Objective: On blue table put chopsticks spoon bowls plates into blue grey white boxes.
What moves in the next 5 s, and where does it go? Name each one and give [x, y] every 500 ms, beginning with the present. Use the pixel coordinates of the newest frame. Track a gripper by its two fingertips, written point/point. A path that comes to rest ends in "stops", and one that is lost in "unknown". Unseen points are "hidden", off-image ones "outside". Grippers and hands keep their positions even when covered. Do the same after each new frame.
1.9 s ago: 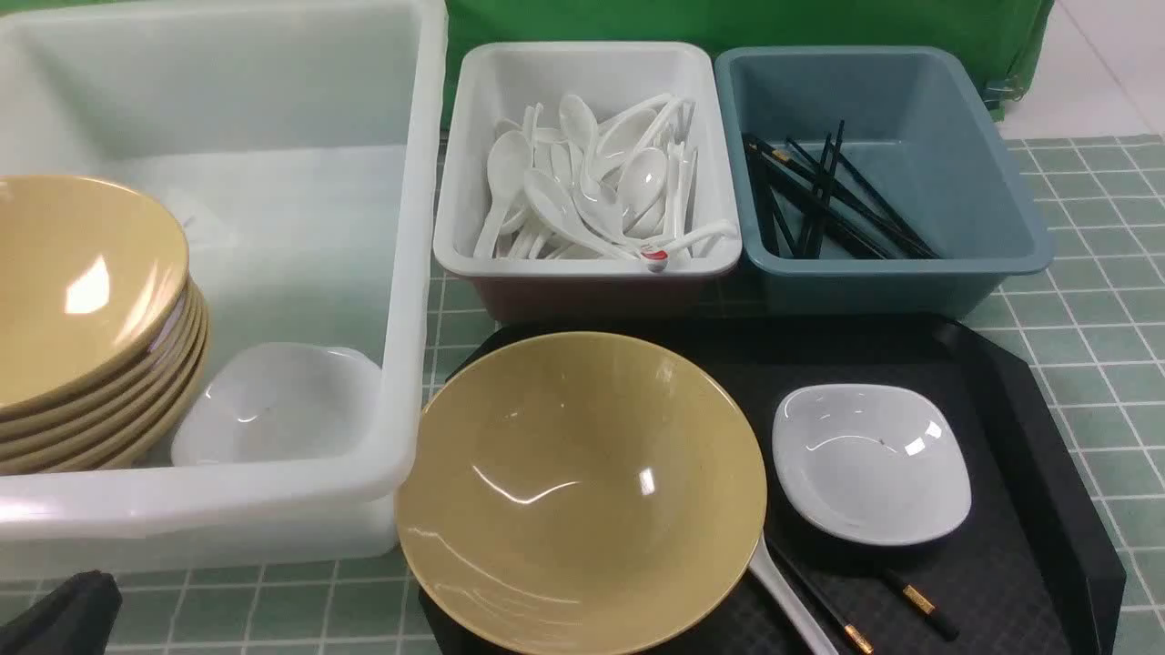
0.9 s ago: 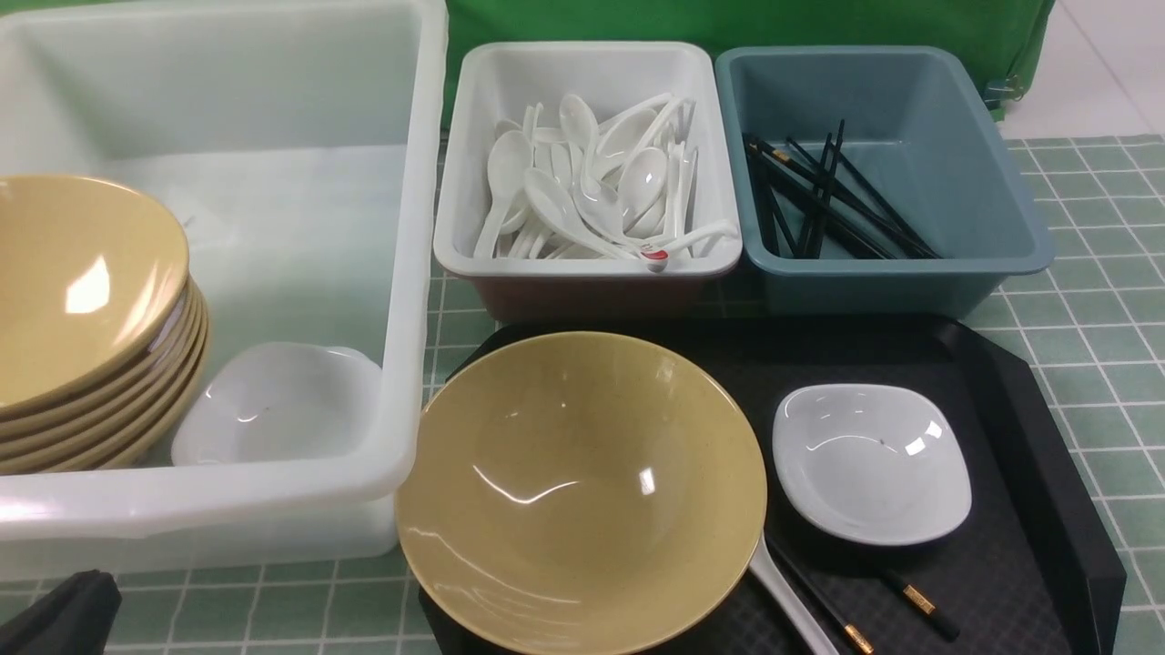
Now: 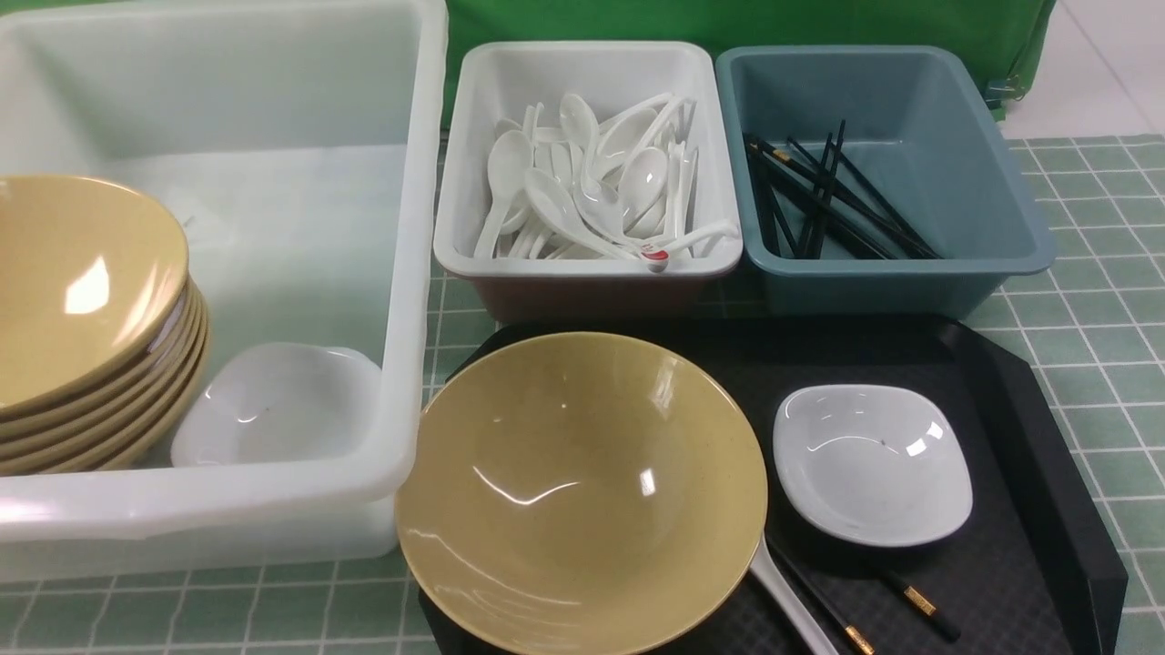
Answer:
large tan bowl: [581, 491] [581, 491] [581, 491] [587, 492] [617, 495] [636, 496] [648, 497] [690, 500] [583, 286] [76, 156] [60, 210]
white soup spoon: [761, 560] [761, 560] [761, 560] [762, 563] [770, 575] [777, 575] [781, 575] [815, 546] [812, 533] stops
black chopstick with gold band: [779, 553] [779, 553] [779, 553] [782, 553] [797, 553] [819, 547] [832, 544] [825, 533] [822, 524] stops
robot's left gripper: outside outside [312, 193]/[313, 193] [649, 415]/[650, 415] [754, 500]/[755, 500] [737, 357]/[773, 372] [555, 345]/[615, 392] [582, 424]/[606, 440] [632, 263]/[634, 263] outside outside
robot's right gripper: outside outside [1136, 605]/[1142, 604] [991, 651]/[995, 648] outside outside [973, 652]/[979, 648] [972, 651]/[980, 646] [972, 643]/[980, 638] [958, 635]/[969, 629] [955, 636]/[966, 631]

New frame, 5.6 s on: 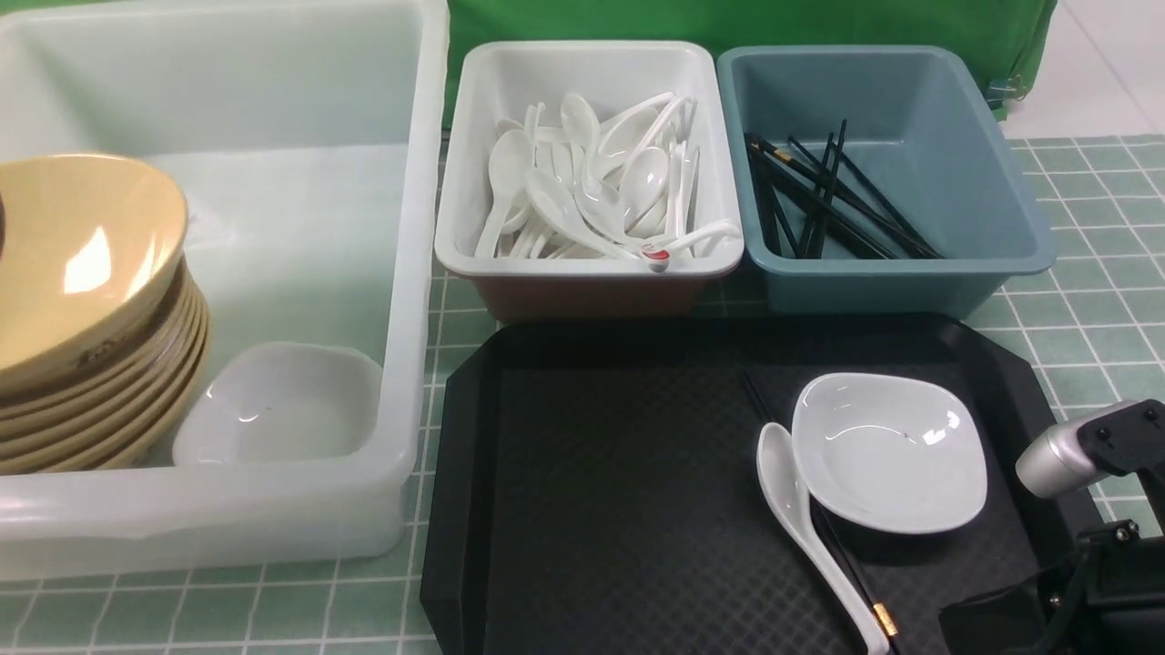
small white square dish: [888, 451] [888, 451] [888, 451] [778, 447] [384, 362] [254, 365] [273, 392] stops
white soup spoon: [810, 528] [810, 528] [810, 528] [799, 528] [791, 529] [788, 529] [788, 531] [788, 532] [784, 543] [630, 185] [573, 103]
black chopstick with gold band: [821, 520] [819, 520] [817, 520] [796, 522] [792, 522] [791, 523] stops
black chopstick with gold band: [826, 519] [825, 519] [823, 519] [806, 520] [802, 520] [801, 520] stops
robot's left gripper: outside outside [101, 499]/[101, 499] outside outside stops
robot's right gripper: [954, 633]/[967, 626] [946, 474]/[993, 460] [929, 481]/[1003, 474] [924, 440]/[936, 439] [546, 122]/[556, 119] [310, 369]/[336, 336] [660, 252]/[709, 204] [789, 548]/[835, 505] [758, 556]/[772, 537] [614, 184]/[628, 172] [624, 209]/[667, 184]

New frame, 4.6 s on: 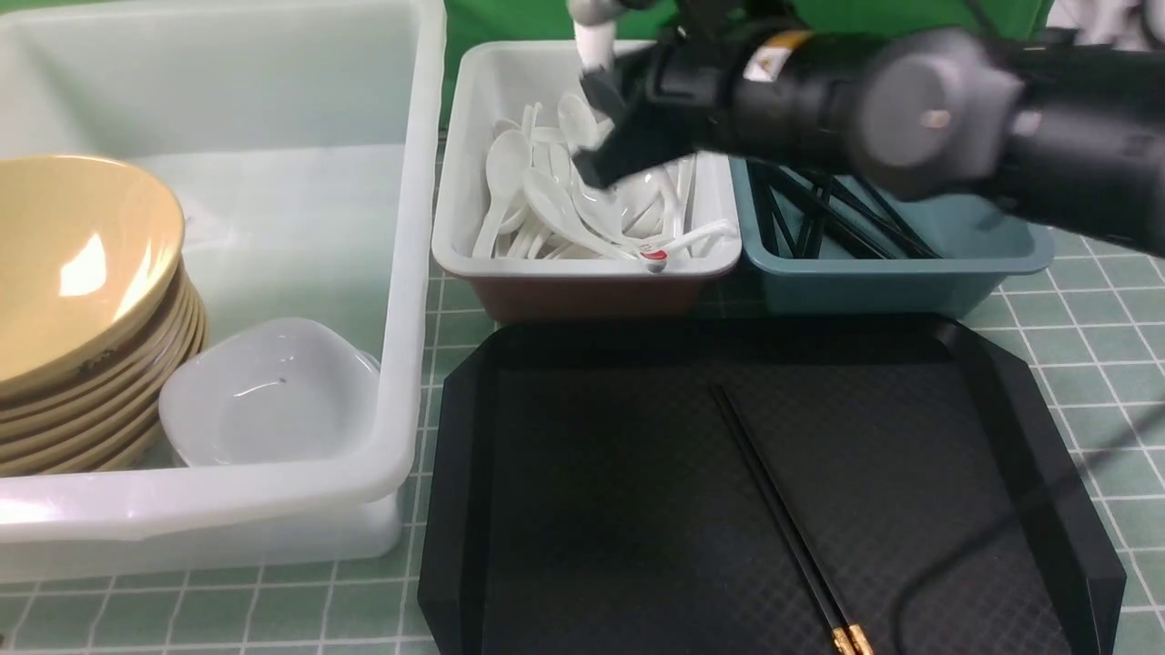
white soup spoon: [592, 95] [568, 106] [576, 109] [584, 112] stops
black chopstick with gold band: [783, 526] [783, 526] [762, 536] [741, 546] [706, 375] [822, 123] [843, 169] [846, 194] stops
black chopstick with gold band: [794, 524] [794, 524] [771, 534] [749, 544] [712, 371] [828, 123] [824, 172] [820, 199] stops
robot's right gripper: [589, 91]/[604, 79] [652, 239]/[695, 214] [825, 566]/[857, 536] [821, 630]/[836, 612] [802, 483]/[817, 462] [822, 61]/[847, 54] [928, 123]/[978, 111] outside outside outside outside

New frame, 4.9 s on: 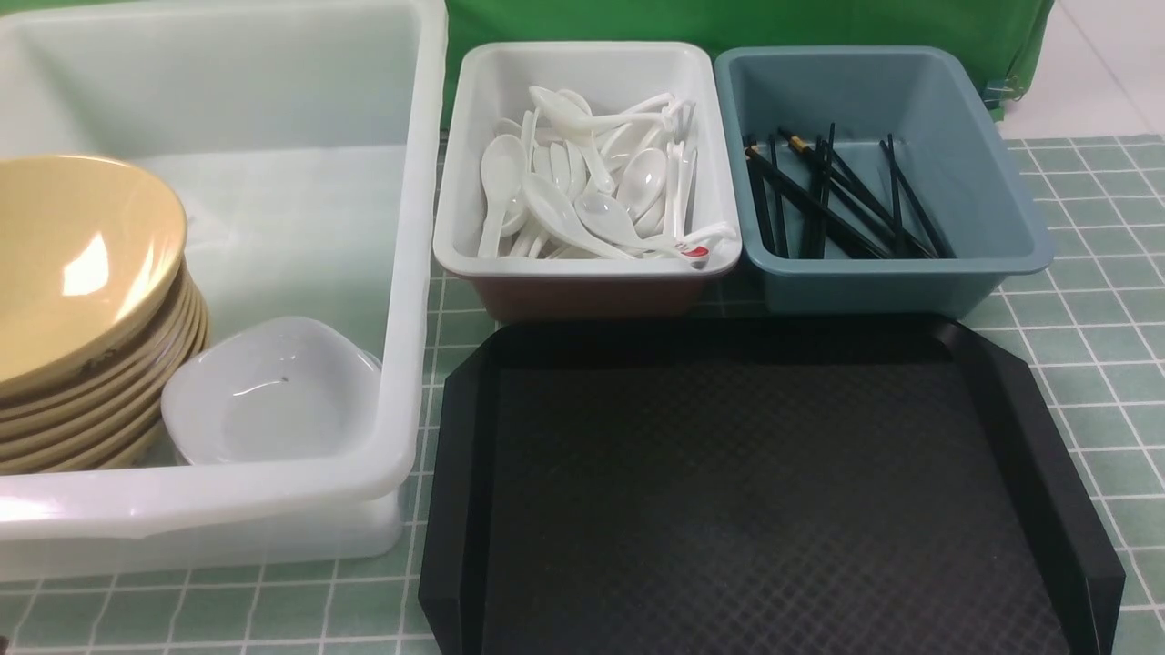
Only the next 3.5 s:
robot's left gripper: outside outside outside [57, 597]/[57, 597] stops

